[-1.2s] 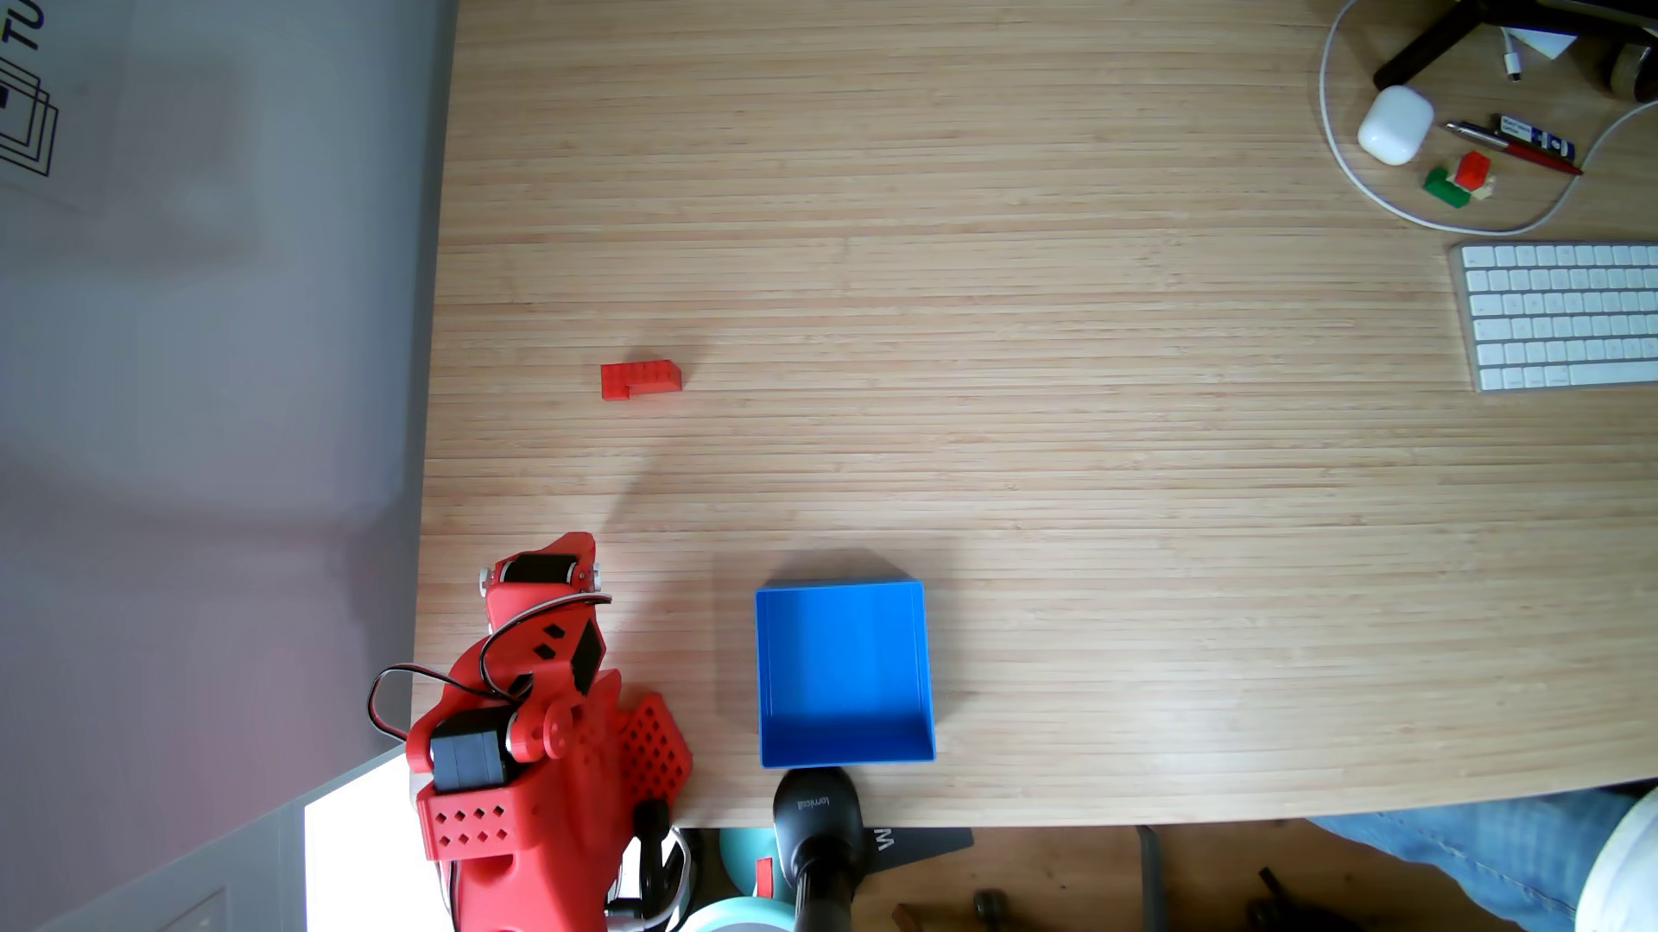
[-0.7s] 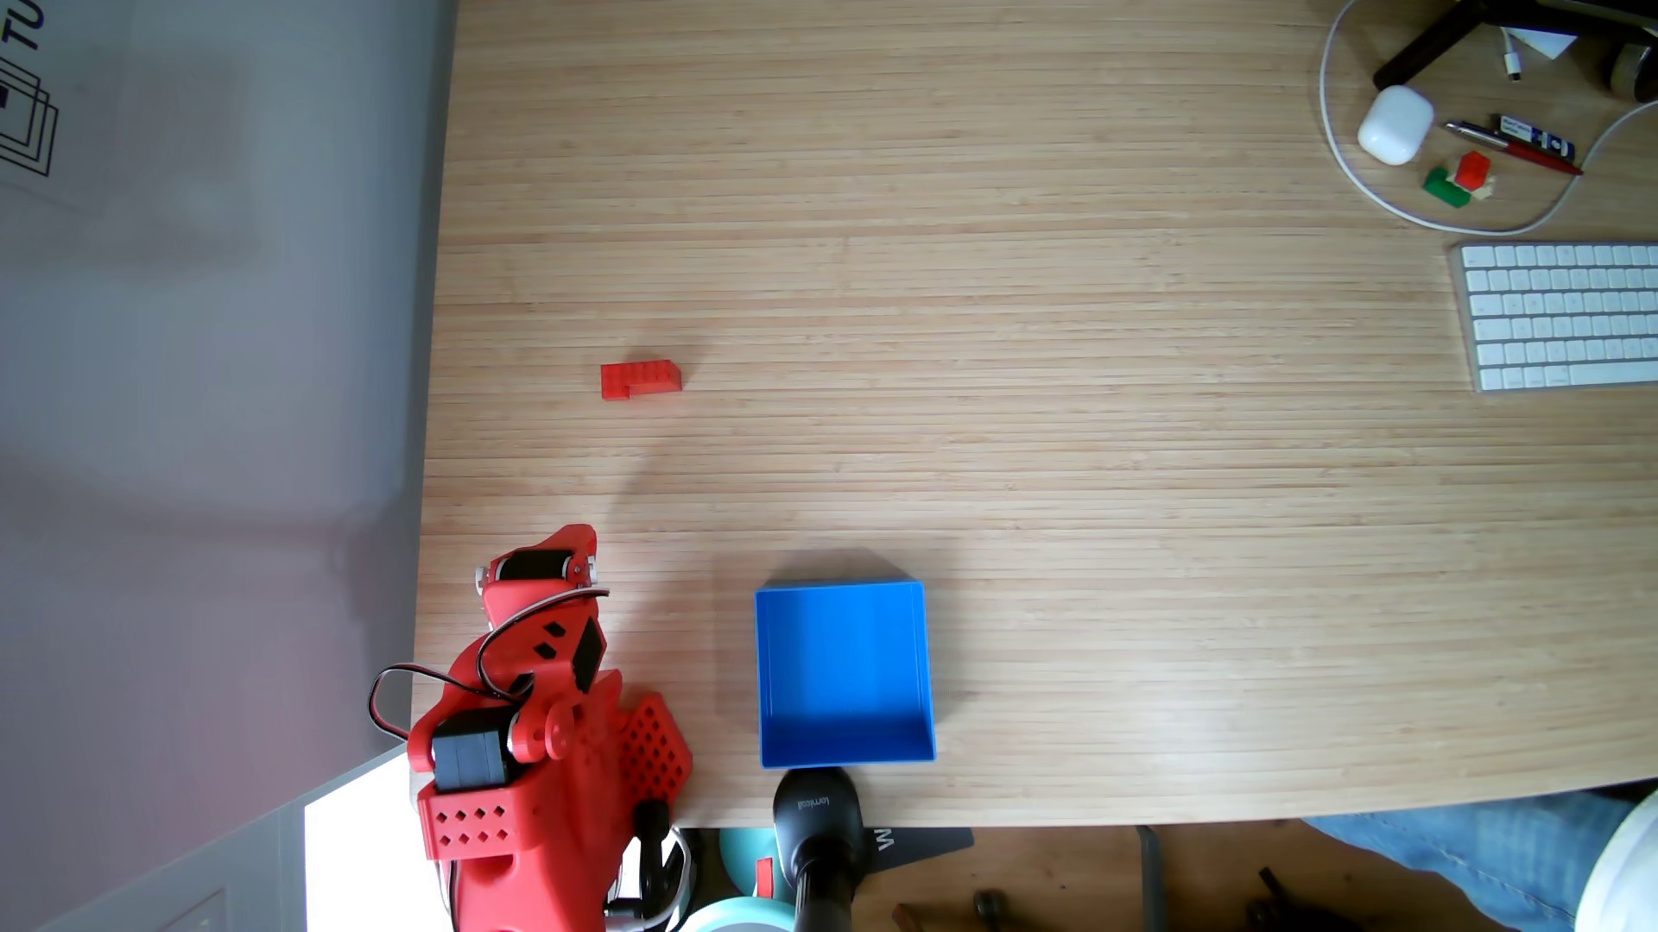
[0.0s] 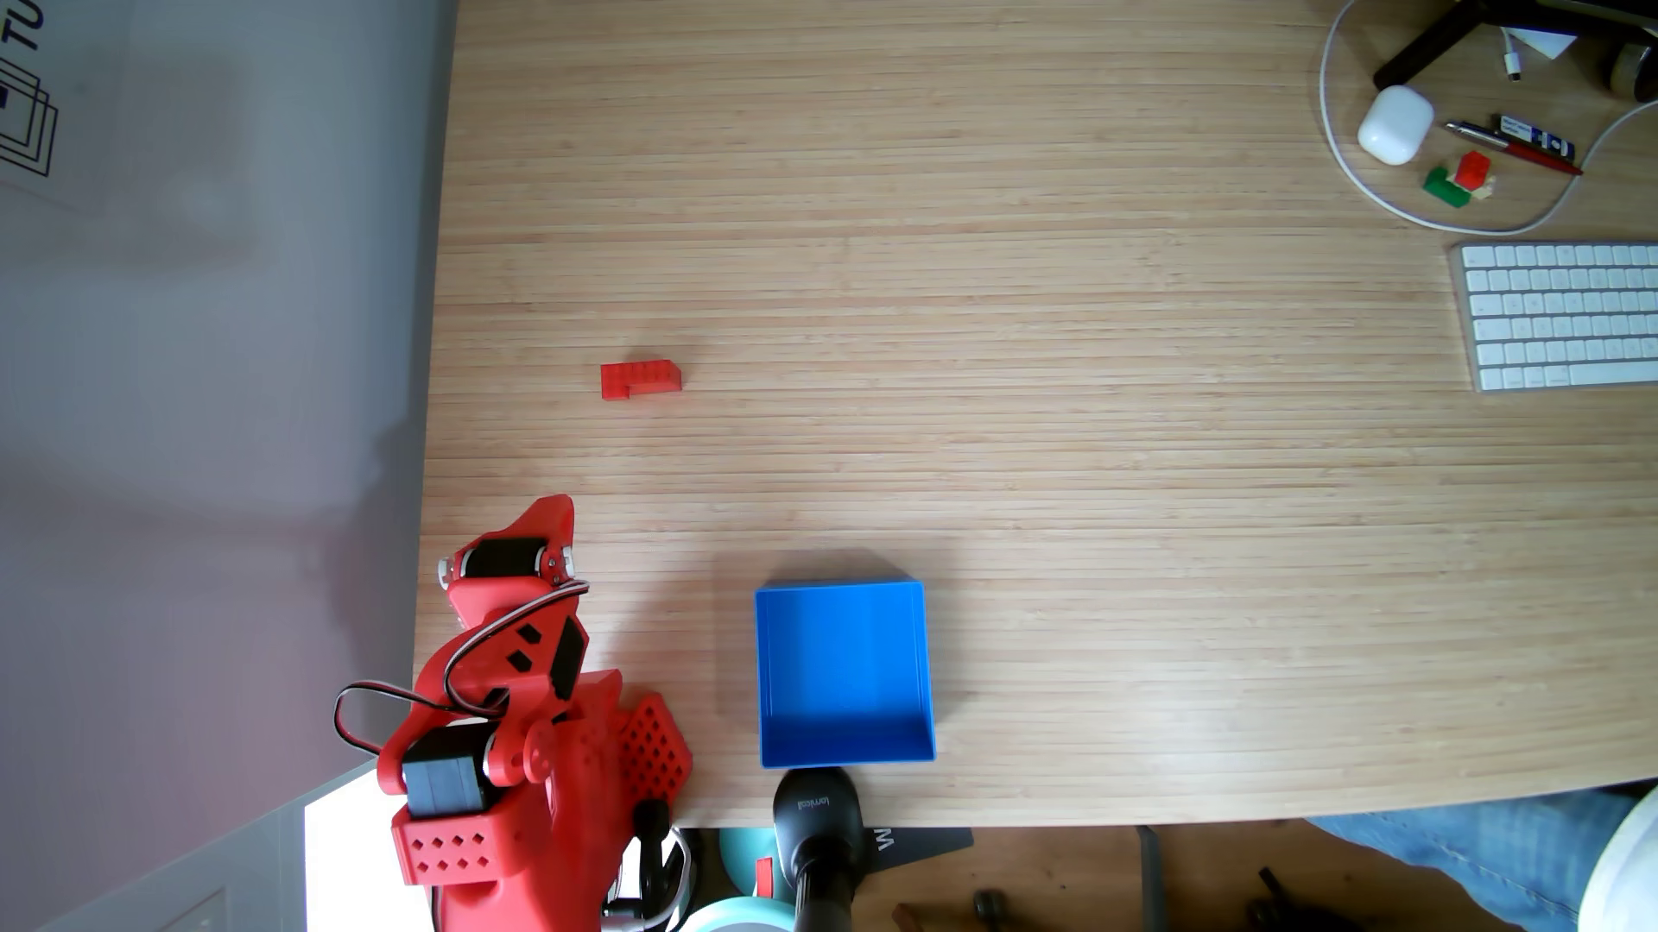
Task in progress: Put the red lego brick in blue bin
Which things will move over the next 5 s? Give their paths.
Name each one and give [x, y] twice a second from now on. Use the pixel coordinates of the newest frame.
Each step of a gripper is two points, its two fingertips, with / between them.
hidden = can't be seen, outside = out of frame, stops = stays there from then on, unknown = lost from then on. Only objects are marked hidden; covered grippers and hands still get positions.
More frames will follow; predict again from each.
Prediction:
red lego brick: [640, 378] [640, 378] [640, 378] [640, 378] [640, 378] [640, 378] [643, 382] [666, 401] [771, 476] [875, 552] [890, 629]
red gripper: [560, 497]/[560, 513] [588, 417]/[575, 471] [617, 358]/[602, 434] [630, 325]/[619, 411] [634, 332]/[625, 408] [637, 349]/[630, 409] [640, 361]/[634, 406] [665, 386]/[658, 418] [776, 463]/[759, 491] [887, 541]/[860, 563] [905, 621]/[875, 639]

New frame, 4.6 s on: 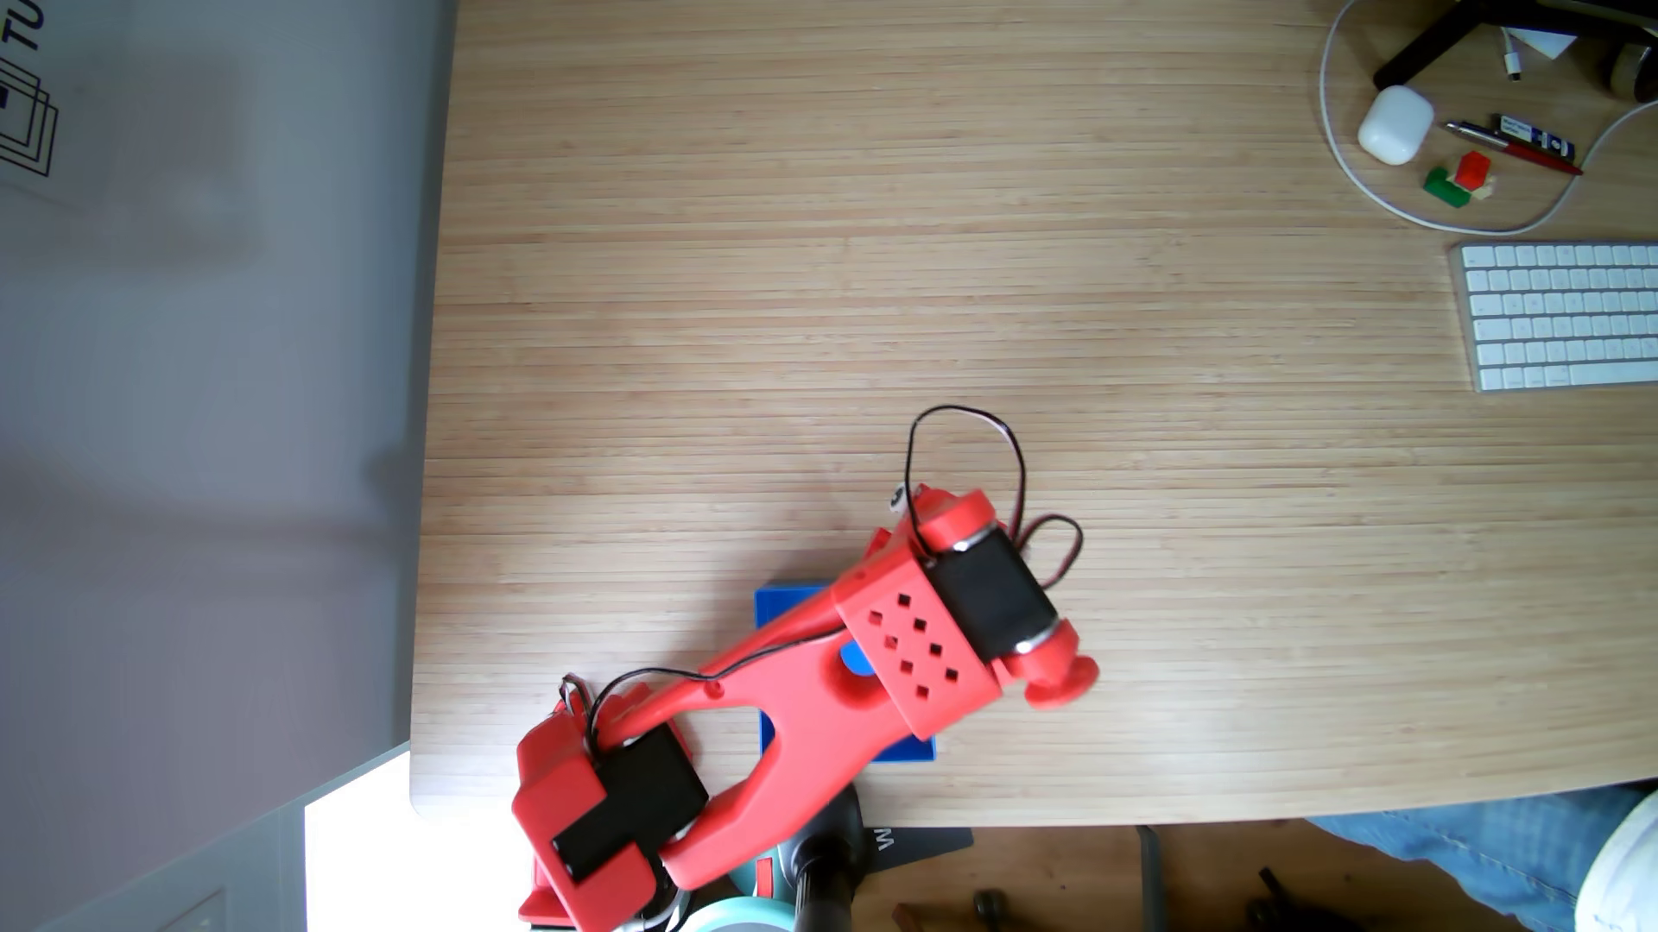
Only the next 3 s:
red lego brick: [896, 567] [889, 645] [859, 676] [835, 681] [825, 673] hidden hidden
red gripper: [909, 557]/[881, 577] [904, 637]/[873, 655] [874, 668]/[845, 686] [863, 664]/[823, 694] [869, 643]/[818, 685] [841, 611]/[791, 658] [808, 585]/[764, 634]

